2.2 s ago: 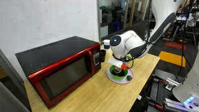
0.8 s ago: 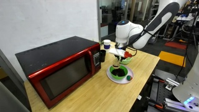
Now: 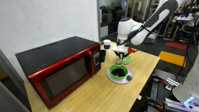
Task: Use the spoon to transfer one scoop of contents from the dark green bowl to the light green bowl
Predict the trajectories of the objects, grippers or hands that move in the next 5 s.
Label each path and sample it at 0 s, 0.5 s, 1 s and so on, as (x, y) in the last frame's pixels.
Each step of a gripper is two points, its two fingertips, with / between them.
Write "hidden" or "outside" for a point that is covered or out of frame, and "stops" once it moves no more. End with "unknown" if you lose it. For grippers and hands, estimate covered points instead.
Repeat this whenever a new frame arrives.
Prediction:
beige long-handled spoon: (120, 59) (123, 56) (125, 54) (126, 53) (127, 51) (127, 49) (126, 47) (126, 44) (126, 44) stops
scoop of dark beans: (119, 64) (121, 60) (124, 58) (125, 57) (126, 55) (126, 54) (125, 52) (125, 51) (125, 51) stops
gripper: (122, 59)/(120, 59) (124, 56)/(122, 56) (126, 55)/(124, 54) (128, 53)/(126, 53) (128, 51)/(127, 51) (129, 50)/(127, 50) (128, 47)/(126, 47) (126, 44)/(124, 44) (125, 43)/(123, 43) (125, 42)/(123, 42) (126, 43)/(124, 43)

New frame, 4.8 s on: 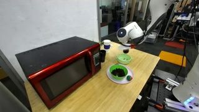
beige long-handled spoon: (126, 43) (126, 42) (126, 42) (126, 43) (126, 43) (126, 44) (125, 43) (124, 42) (123, 41) stops
gripper: (126, 43)/(124, 43) (127, 42)/(125, 42) (126, 41)/(125, 41) (127, 40)/(125, 41) (126, 42)/(124, 42) (125, 42)/(123, 43) (124, 41)/(122, 42) (122, 40)/(121, 40) (122, 39)/(120, 40) stops

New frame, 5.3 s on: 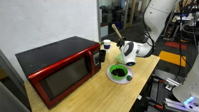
beige long-handled spoon: (123, 40) (123, 40) (123, 40) (125, 39) (128, 38) (129, 39) (127, 42) (119, 45) (114, 52) (112, 64) (115, 62)
gripper: (121, 37)/(120, 39) (121, 37)/(119, 38) (121, 37)/(119, 38) (124, 36)/(122, 37) (129, 36)/(127, 37) (133, 39)/(131, 39) (129, 44)/(127, 44) (121, 46)/(119, 46) (115, 51)/(113, 51) (110, 63)/(108, 63) (112, 60)/(110, 60)

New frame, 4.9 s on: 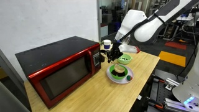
beige long-handled spoon: (113, 63) (117, 60) (118, 63) (119, 67) (114, 72) (111, 80) (110, 82) (108, 83) (108, 83) (108, 84) (108, 86)
gripper: (111, 62)/(109, 62) (113, 59)/(111, 60) (113, 62)/(111, 63) (113, 66)/(111, 67) (109, 70)/(108, 71) (106, 79)/(106, 81) (107, 81)/(106, 84) (106, 82)/(106, 84) stops

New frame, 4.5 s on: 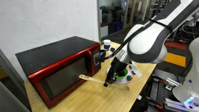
beige long-handled spoon: (108, 84) (108, 86) (108, 88) (109, 92) (110, 96) (110, 99) (111, 100) stops
gripper: (106, 83)/(105, 85) (106, 83)/(105, 85) (106, 84)/(106, 87) (108, 91)/(109, 94) (110, 96)/(110, 99) (110, 98)/(111, 101) (111, 98)/(112, 101) (111, 97)/(112, 100) (110, 93)/(114, 102) (107, 85)/(111, 96) (104, 73)/(109, 82)

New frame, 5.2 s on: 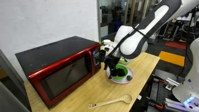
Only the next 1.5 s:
gripper: (105, 70)/(110, 78) (110, 61)/(115, 68) (113, 52)/(116, 60) (122, 50)/(123, 58)

